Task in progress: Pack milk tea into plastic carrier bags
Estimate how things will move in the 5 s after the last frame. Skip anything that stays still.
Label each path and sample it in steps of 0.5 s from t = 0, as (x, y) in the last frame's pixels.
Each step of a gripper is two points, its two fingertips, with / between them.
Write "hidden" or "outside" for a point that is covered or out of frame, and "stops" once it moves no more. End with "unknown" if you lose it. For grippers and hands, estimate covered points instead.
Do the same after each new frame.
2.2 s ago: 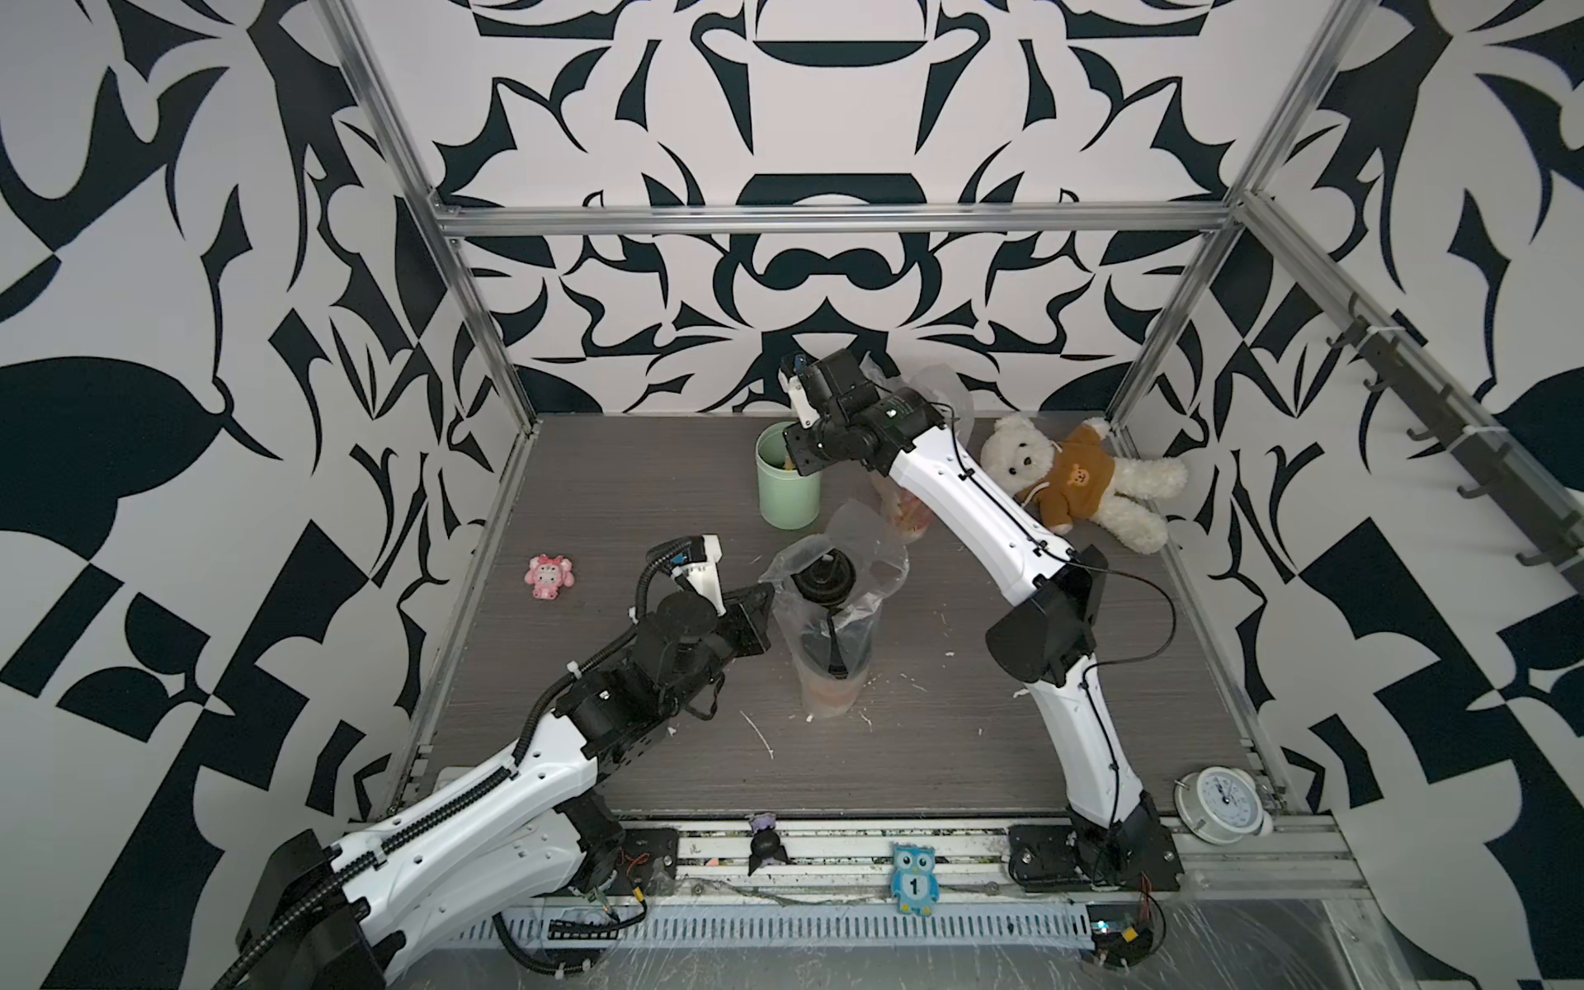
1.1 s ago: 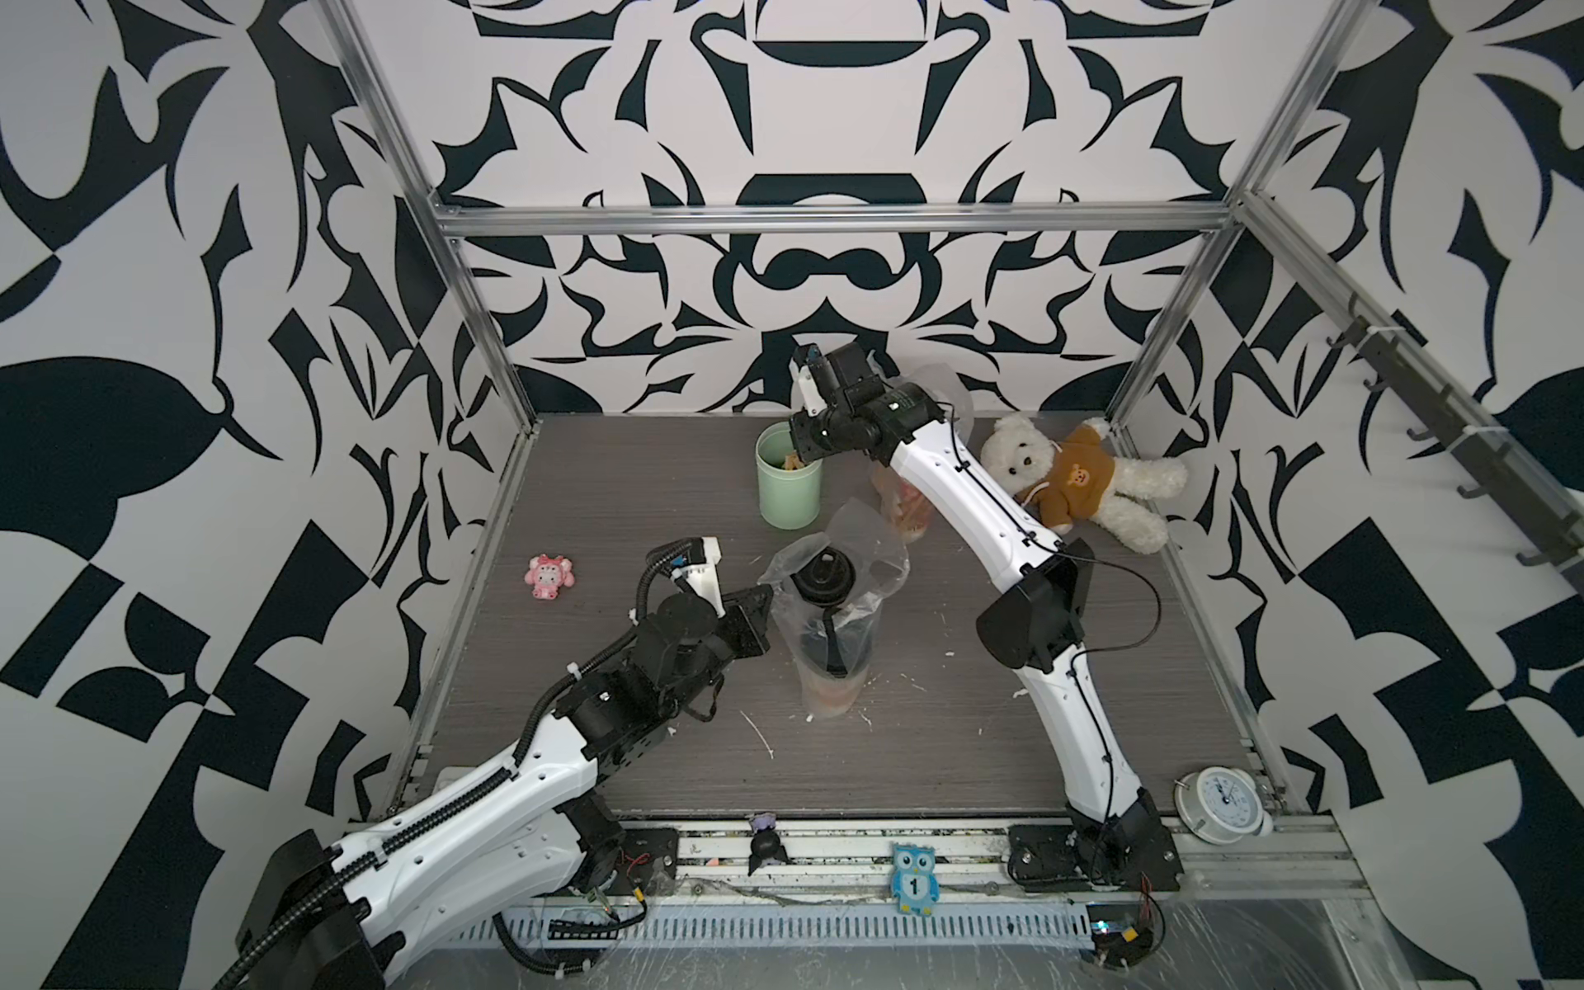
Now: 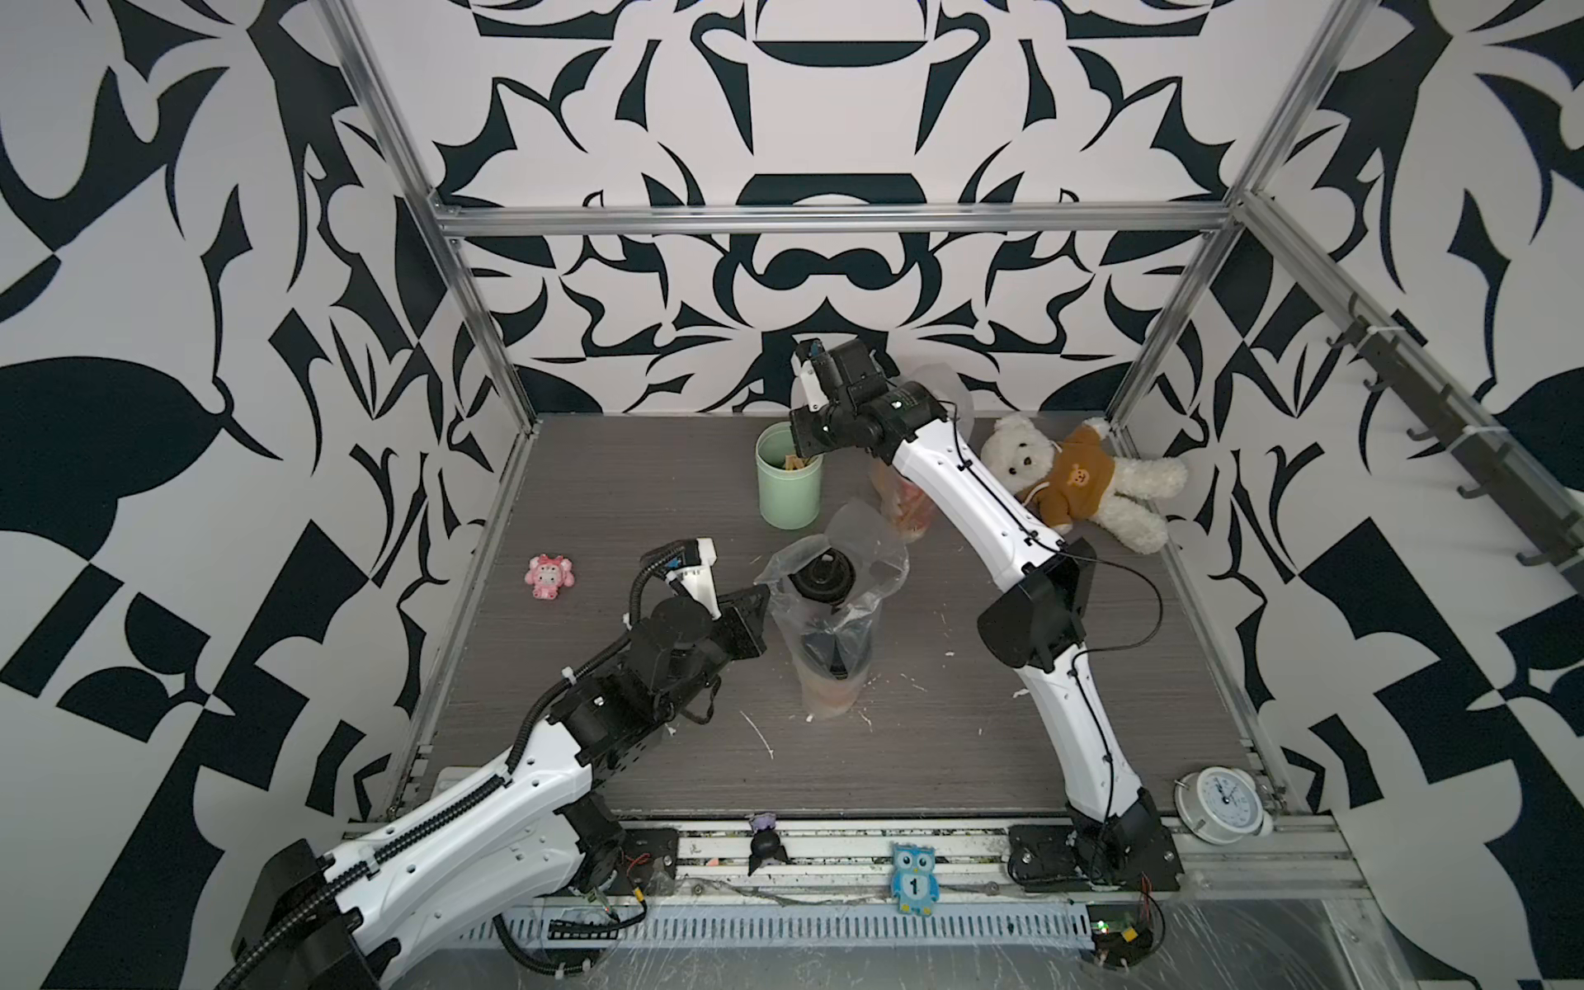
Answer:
brown paper-wrapped straw: (804, 455) (815, 432) (826, 410) (840, 456) (855, 527) (868, 593) (866, 622) (857, 631) (847, 644) (839, 659) (834, 671)
robot's right gripper: (799, 429)/(800, 428) (803, 385)/(803, 384) (818, 384)/(819, 383) (937, 379)/(938, 379) (884, 496)/(885, 495) (889, 541)/(889, 540) (885, 565)/(885, 564) (866, 574)/(867, 573) (834, 611)/(835, 610) (825, 629)/(826, 628) (817, 655)/(818, 655)

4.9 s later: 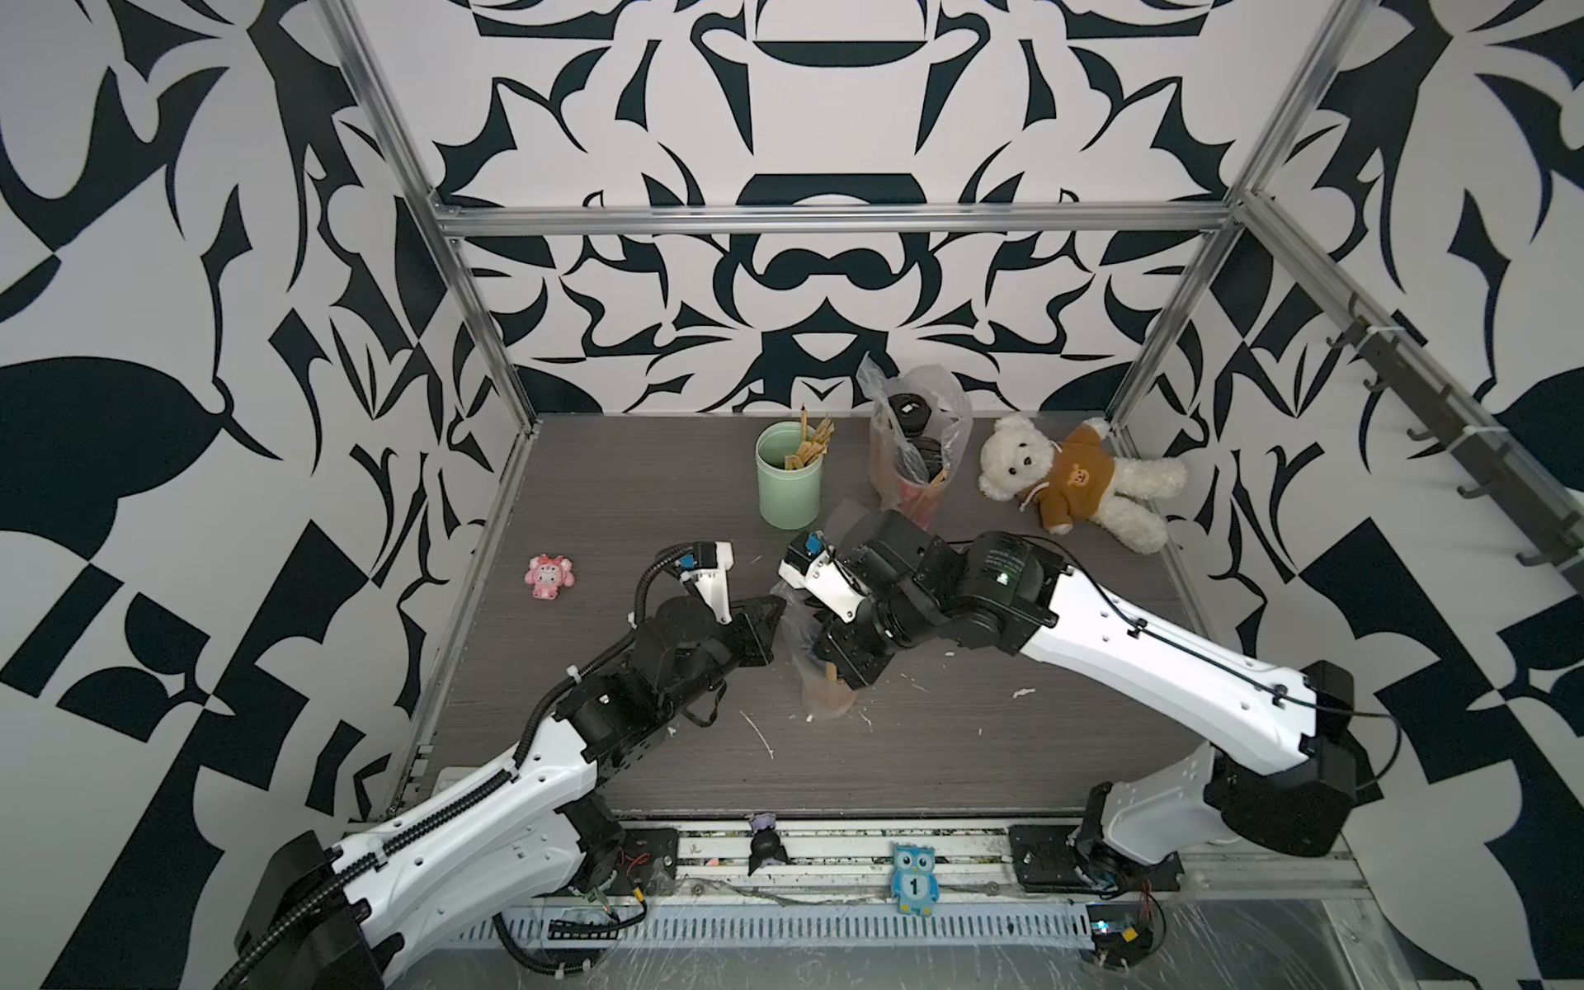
robot's right gripper: (817, 652)/(817, 651) (817, 667)/(826, 657) (814, 578)/(844, 549) (810, 469)/(833, 459) (792, 439)/(812, 431) (795, 445)/(810, 439) stops

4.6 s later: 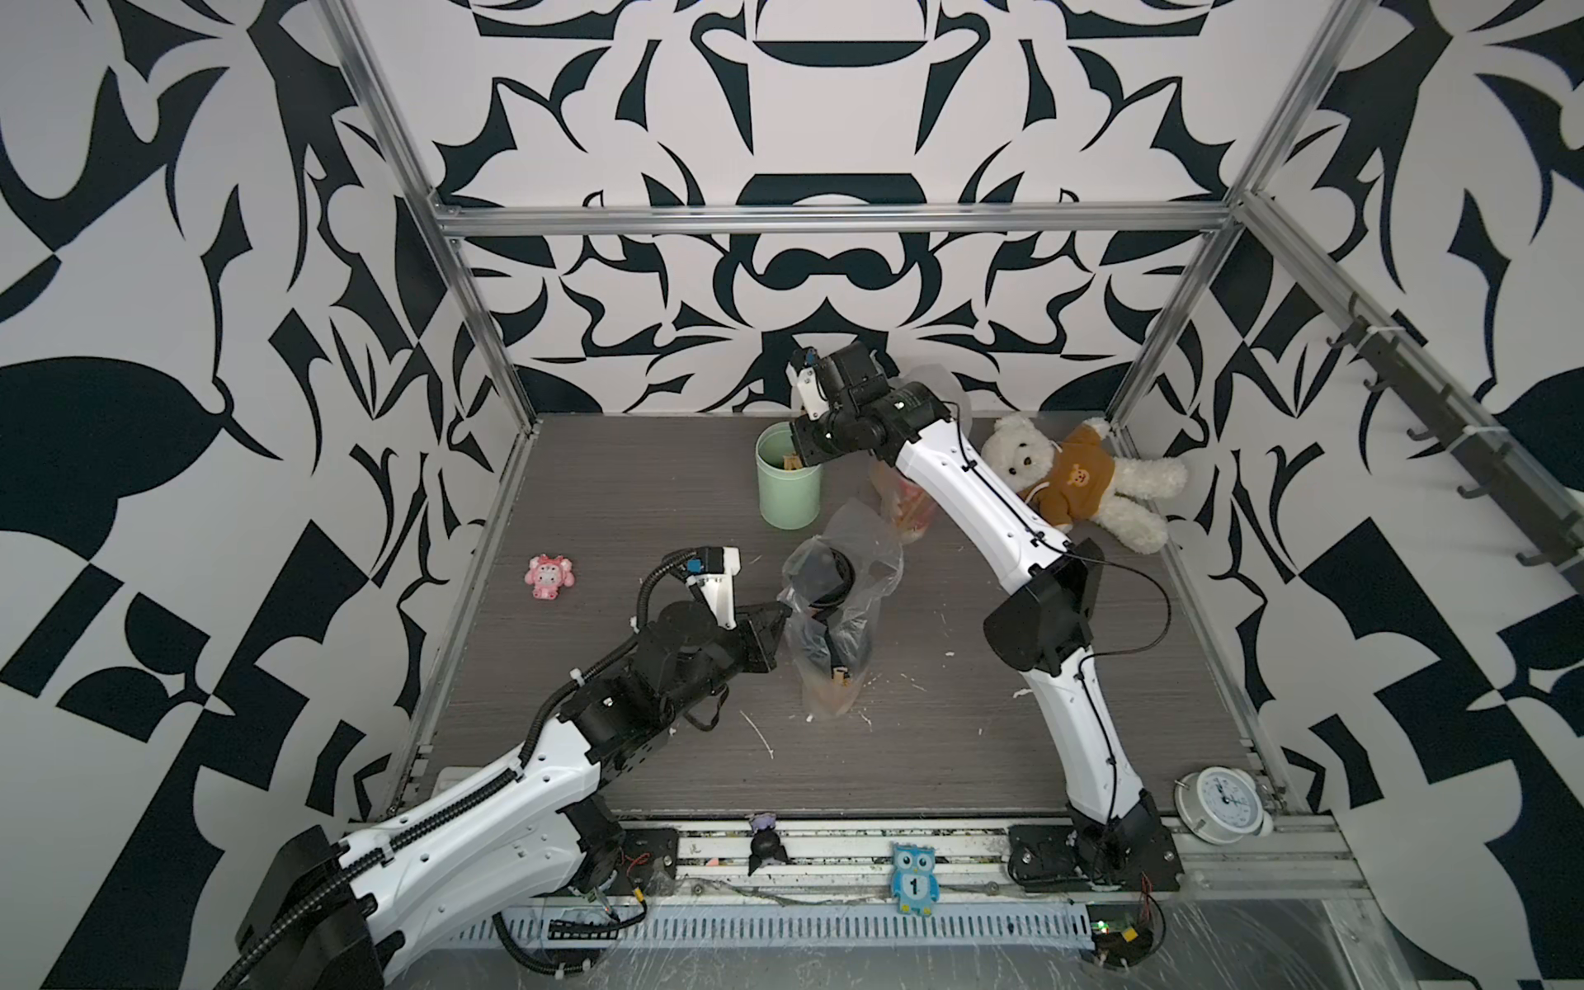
brown paper-wrapped straw: (799, 453) (799, 453) (799, 453) (799, 453) (799, 453) (797, 422) (795, 390) (800, 393) (827, 429) (846, 518) (879, 561)
robot's right gripper: (794, 442)/(804, 438) (791, 443)/(800, 440) (787, 442)/(798, 438) (785, 444)/(795, 441) (791, 443)/(792, 442) (803, 404)/(804, 404) (819, 374)/(820, 374) (803, 399)/(804, 399) (888, 384)/(889, 383) (890, 494)/(890, 493) (924, 530)/(925, 529)

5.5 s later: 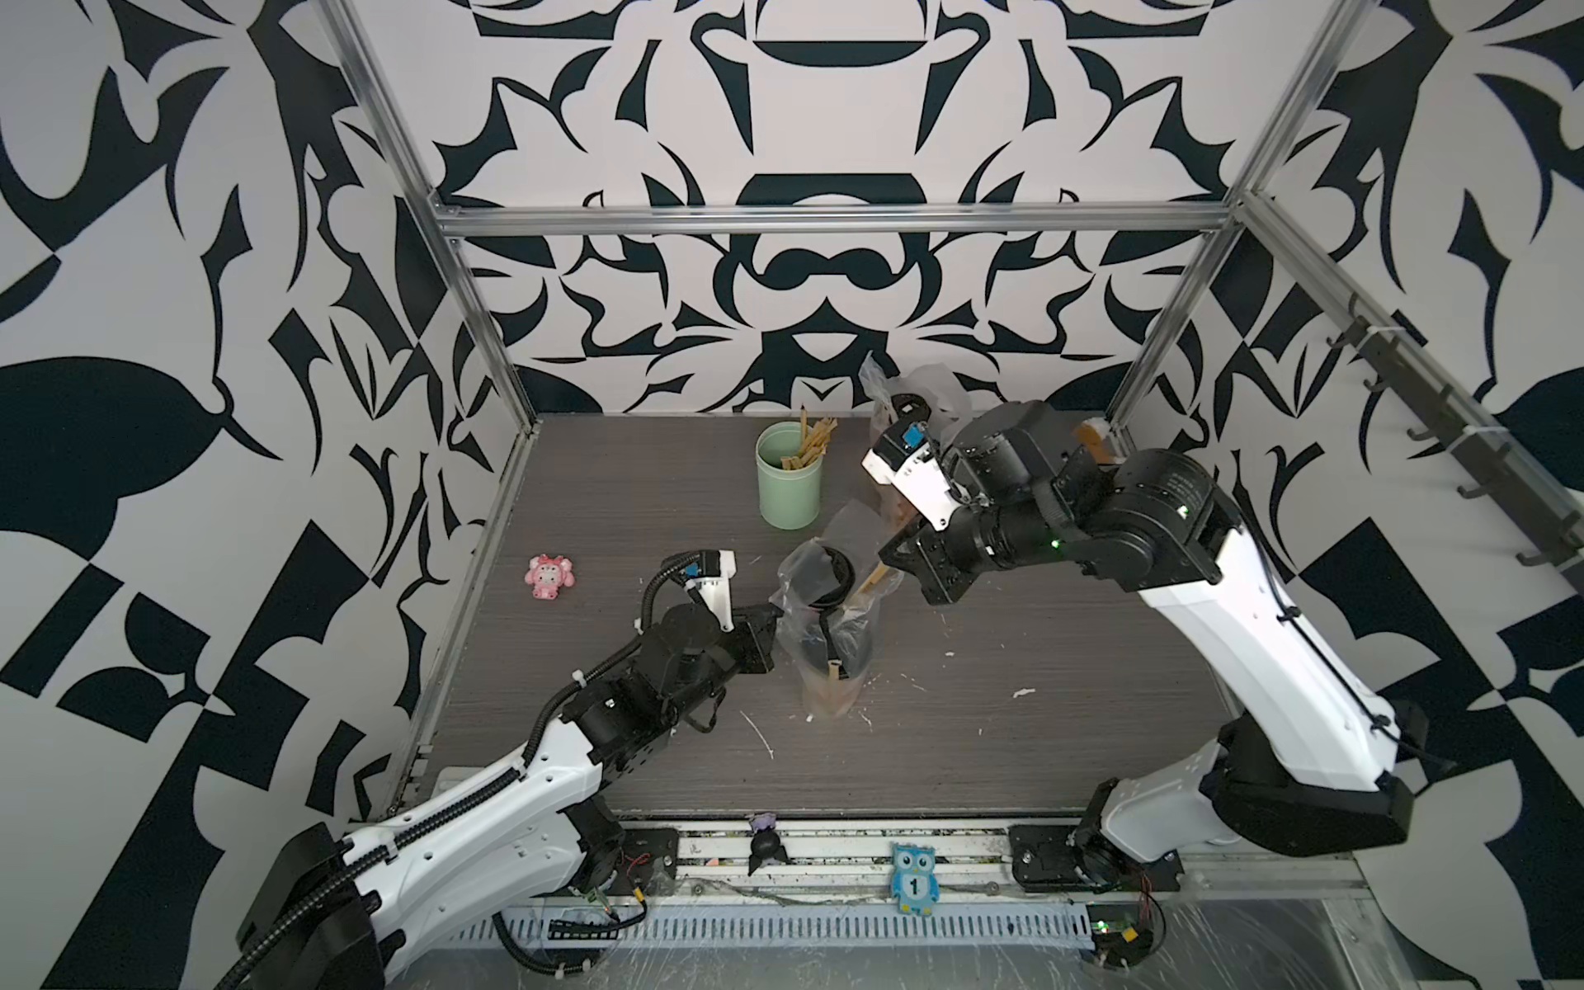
brown paper-wrapped straw: (869, 584) (839, 569) (827, 561) (818, 554) (821, 553) (817, 558) (818, 561) (807, 551) (794, 563) (786, 587) (785, 594)
robot's right gripper: (883, 557)/(884, 556) (860, 540)/(861, 539) (839, 540)/(839, 539) (839, 519)/(839, 519) (853, 509)/(854, 509) (845, 515)/(845, 515) (843, 528)/(844, 528) (824, 503)/(825, 502) (795, 515)/(796, 514) (779, 554)/(780, 553) (779, 565)/(780, 564)

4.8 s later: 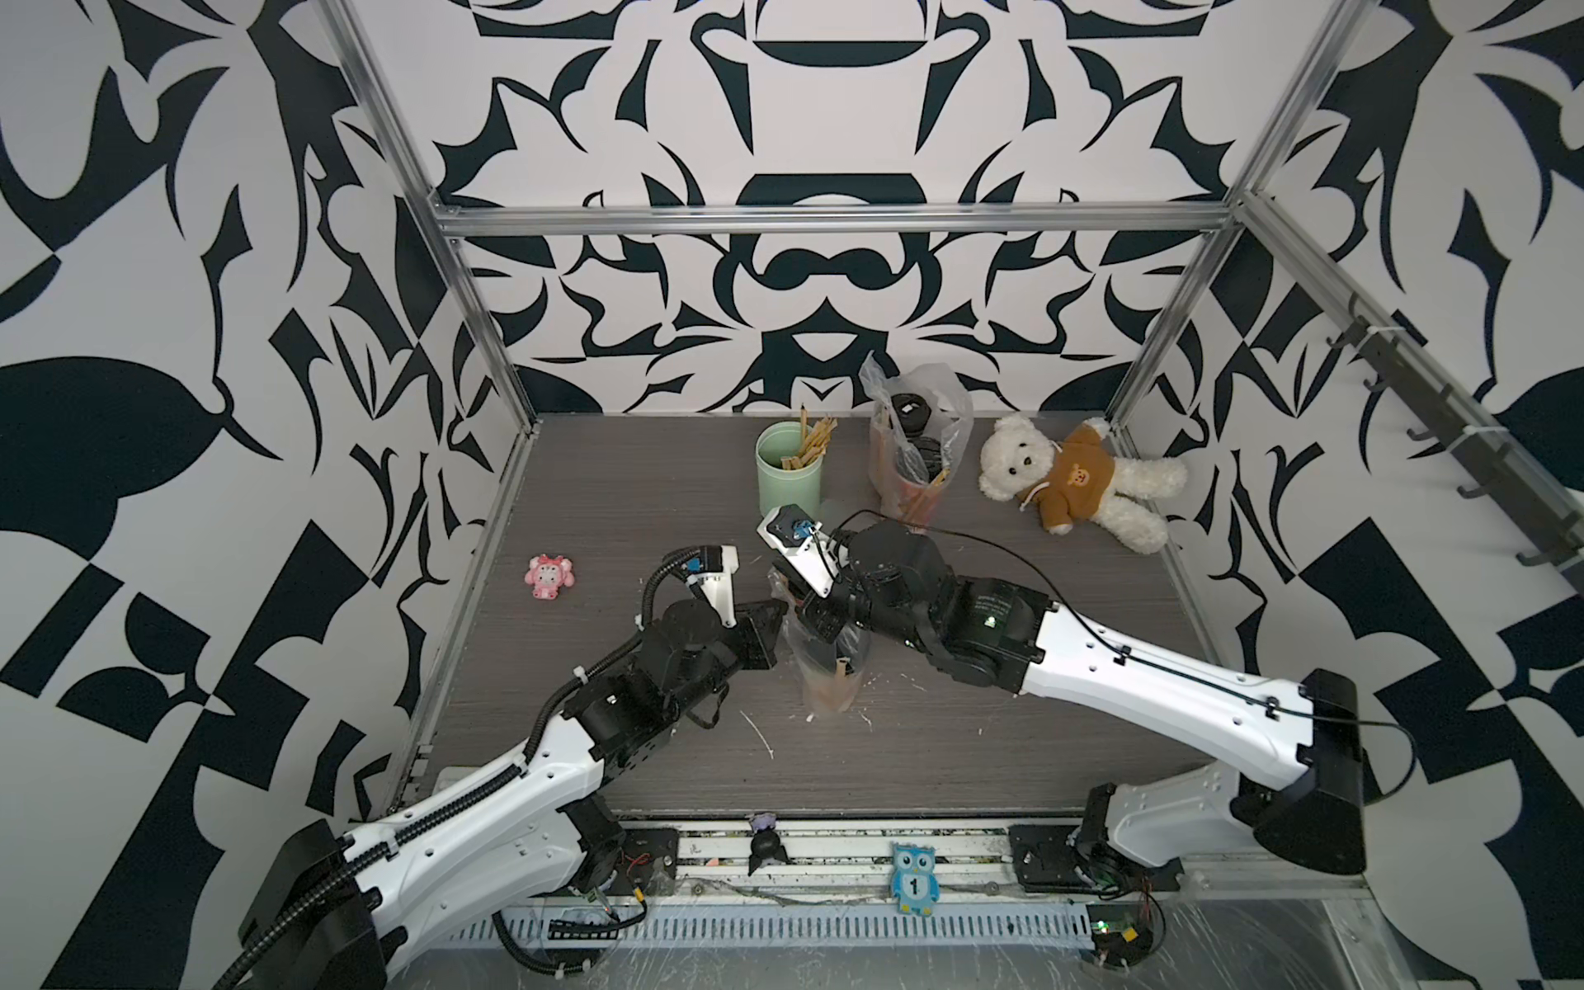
robot's left gripper: (785, 604)/(786, 603) (786, 602)/(786, 602) (786, 602)/(786, 602) (786, 602)/(786, 602) (786, 602)/(786, 602) (786, 602)/(786, 602) (770, 603)/(803, 600) (758, 600)/(809, 596) (723, 586)/(780, 585) (582, 529)/(655, 504) (559, 569)/(622, 547)
robot's right gripper: (778, 562)/(778, 561) (781, 565)/(782, 564) (787, 559)/(788, 558) (792, 548)/(793, 547) (789, 534)/(790, 533) (784, 541)/(800, 525) (790, 521)/(810, 503) (792, 519)/(813, 500) (823, 506)/(854, 482) (994, 456)/(1059, 462) (1027, 551)/(1091, 563)

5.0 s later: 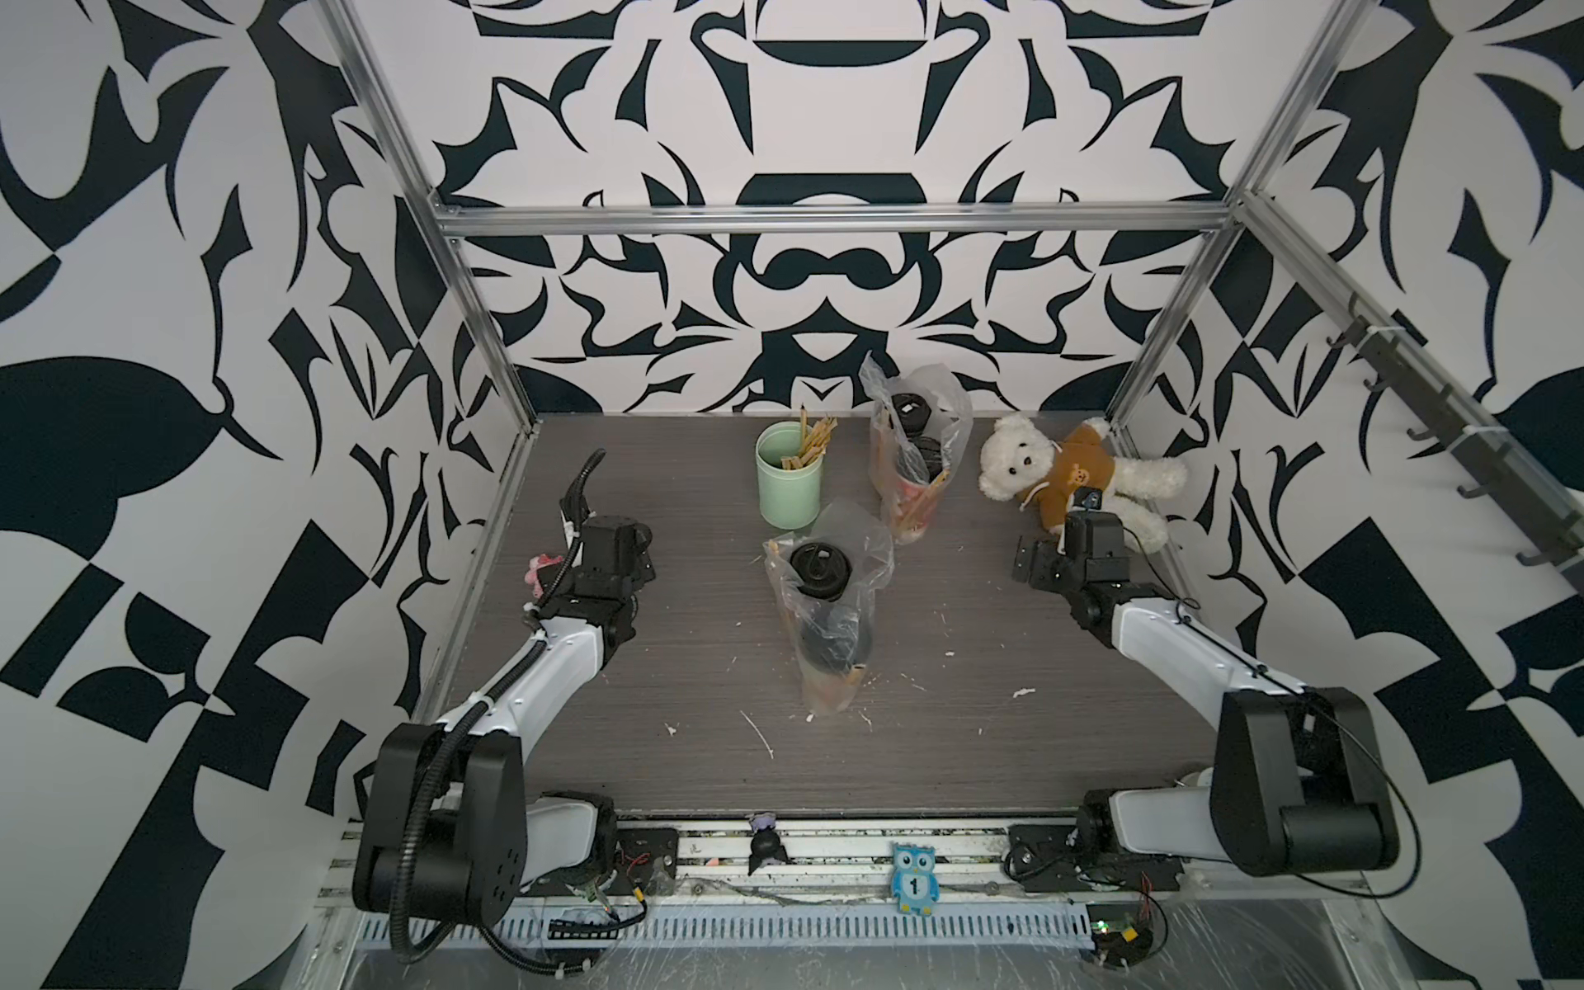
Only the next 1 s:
robot's left gripper: (559, 569)/(622, 547) (585, 584)/(648, 576) (597, 553)/(659, 549)
robot's right gripper: (1027, 551)/(1091, 563) (1009, 599)/(1071, 605) (997, 566)/(1058, 567)

